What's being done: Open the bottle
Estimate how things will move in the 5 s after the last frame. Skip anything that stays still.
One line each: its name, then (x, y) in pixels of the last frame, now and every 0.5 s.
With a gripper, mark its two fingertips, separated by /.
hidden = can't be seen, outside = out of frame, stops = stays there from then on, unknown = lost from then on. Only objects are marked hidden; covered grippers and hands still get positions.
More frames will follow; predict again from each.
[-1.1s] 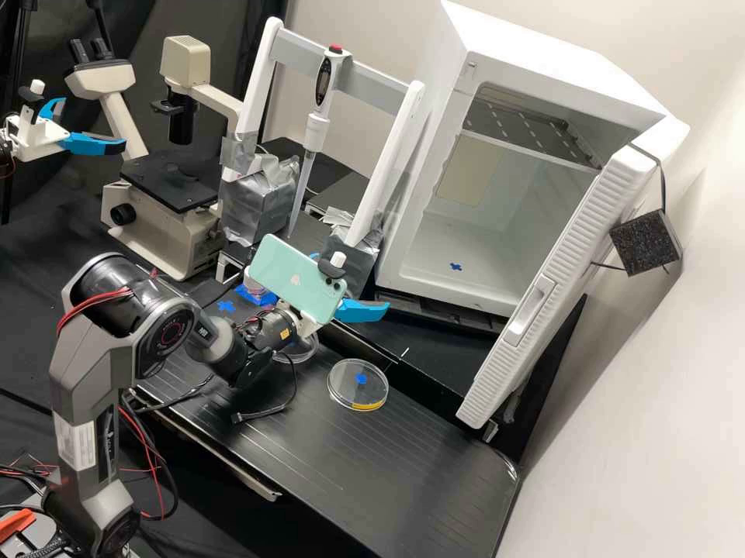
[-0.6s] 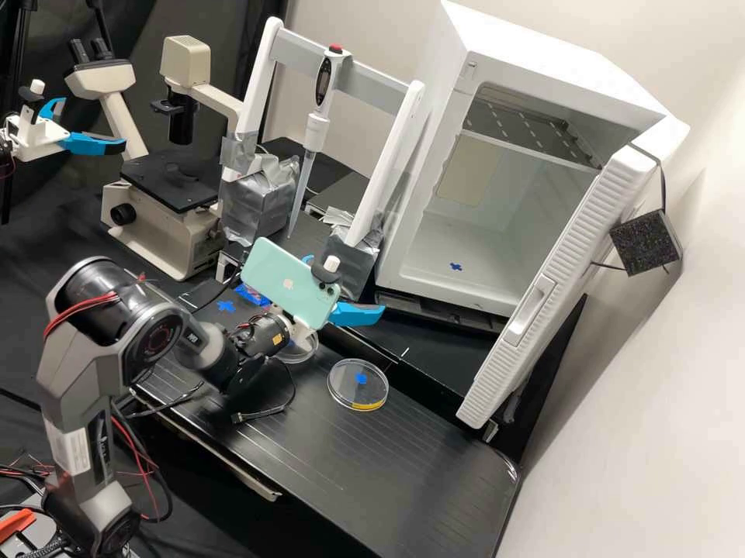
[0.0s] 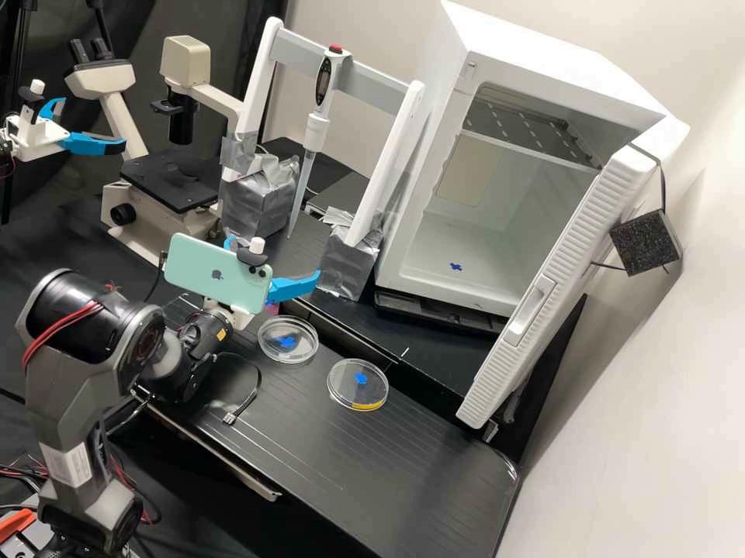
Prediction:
robot's right gripper: (325, 279)/(229, 238) (286, 269)/(275, 263) (283, 269)/(271, 264) (282, 270)/(270, 265) (276, 263)/(264, 258) (275, 262)/(263, 258) (274, 262)/(262, 257) (273, 260)/(261, 256) (278, 249)/(266, 245) (267, 255)/(254, 250) (250, 276)/(237, 271)

